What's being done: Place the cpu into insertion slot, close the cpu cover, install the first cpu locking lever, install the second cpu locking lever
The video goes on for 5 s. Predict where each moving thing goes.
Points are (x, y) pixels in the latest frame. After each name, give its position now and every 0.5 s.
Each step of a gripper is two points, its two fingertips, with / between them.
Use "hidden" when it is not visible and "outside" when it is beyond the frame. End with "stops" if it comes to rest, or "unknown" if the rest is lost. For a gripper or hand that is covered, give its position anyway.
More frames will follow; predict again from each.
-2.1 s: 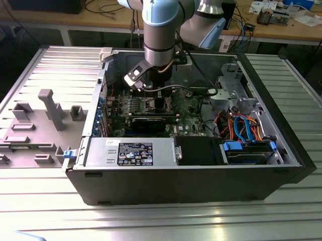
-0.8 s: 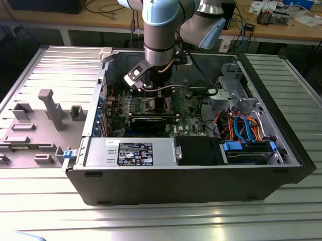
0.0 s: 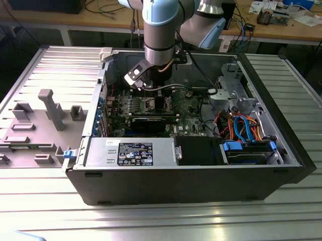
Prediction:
gripper: (158, 111)/(158, 98) (158, 110)/(158, 97) (158, 110)/(158, 98) (158, 110)/(158, 98) (159, 110)/(158, 98) (159, 109)/(158, 97) (159, 108)/(158, 95) (159, 107)/(158, 94) (159, 104)/(158, 95) (159, 100)/(158, 98) (159, 98)/(159, 98)

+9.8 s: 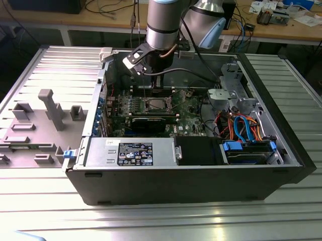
gripper: (155, 96)/(155, 96) (155, 96)/(155, 96) (155, 96)/(155, 96) (155, 95)/(155, 95) (155, 95)/(155, 95) (156, 91)/(156, 91) stops

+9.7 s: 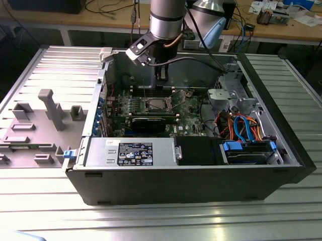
gripper: (158, 90)/(158, 90) (160, 90)/(160, 90) (161, 90)/(161, 90) (162, 90)/(162, 90) (163, 90)/(163, 90) (164, 90)/(163, 90) stops

